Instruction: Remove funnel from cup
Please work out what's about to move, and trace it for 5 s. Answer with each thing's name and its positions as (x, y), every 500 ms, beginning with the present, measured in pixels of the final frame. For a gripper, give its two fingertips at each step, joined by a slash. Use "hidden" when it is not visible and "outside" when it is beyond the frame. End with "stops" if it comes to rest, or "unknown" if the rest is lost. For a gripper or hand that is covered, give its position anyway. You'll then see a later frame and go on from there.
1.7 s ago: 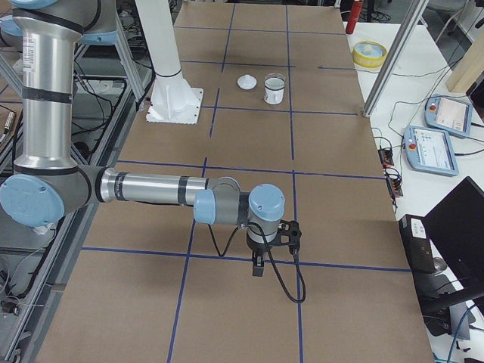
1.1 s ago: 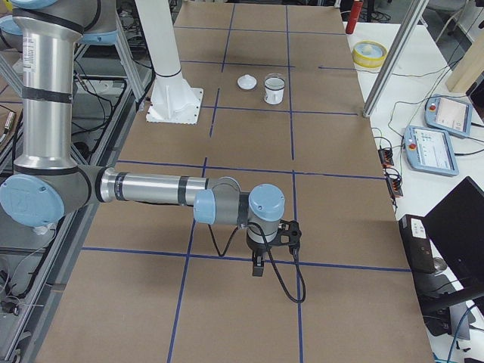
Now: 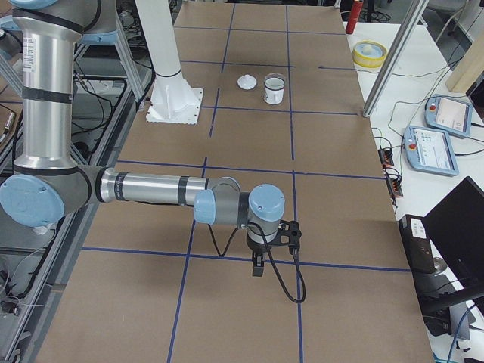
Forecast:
clear glass funnel: (275, 80) (275, 80) (275, 80) (275, 80) (275, 80) (275, 80) (275, 80) (281, 71) (289, 60) (305, 59) (320, 68)
robot's left gripper: outside outside (300, 37)/(301, 43) (289, 69)/(294, 76) (279, 80)/(283, 90) (276, 85)/(279, 92) (278, 89)/(278, 89) (274, 80)/(274, 81) (285, 58)/(286, 59) (316, 57)/(316, 57) (331, 65)/(331, 64)

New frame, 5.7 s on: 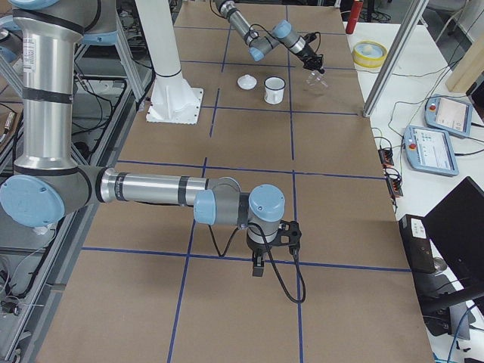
robot's left gripper: (321, 75)/(322, 74) (318, 77)/(319, 77) (315, 77)/(321, 74) (299, 62)/(308, 63) (277, 47)/(282, 54) (255, 63)/(259, 71) (248, 73)/(250, 82) (247, 76)/(249, 83) stops

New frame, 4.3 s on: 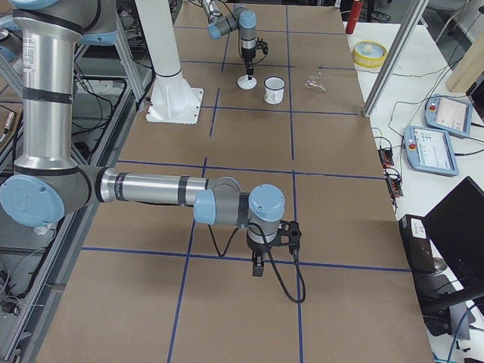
white lid with knob: (247, 82) (247, 82) (247, 82) (250, 73) (254, 64) (266, 69) (278, 73) (278, 75) (278, 77) stops
robot's left gripper: (247, 77)/(249, 82) (247, 77)/(248, 82) (247, 78)/(248, 81) (246, 71)/(247, 75) (254, 60)/(256, 63) (271, 63)/(273, 66) (277, 70)/(280, 74) (278, 73)/(281, 76) (278, 74)/(280, 77) stops

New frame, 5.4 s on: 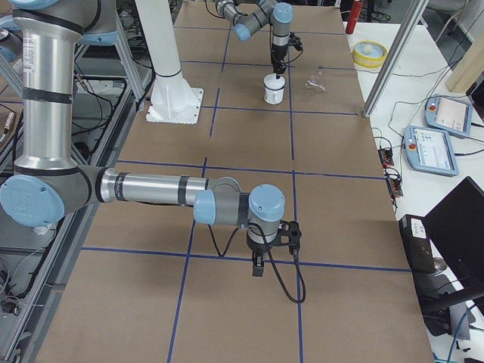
robot's left gripper: (274, 77)/(276, 80) (273, 77)/(276, 81) (272, 75)/(277, 82) (276, 56)/(279, 64) (292, 15)/(290, 23) outside outside outside stops

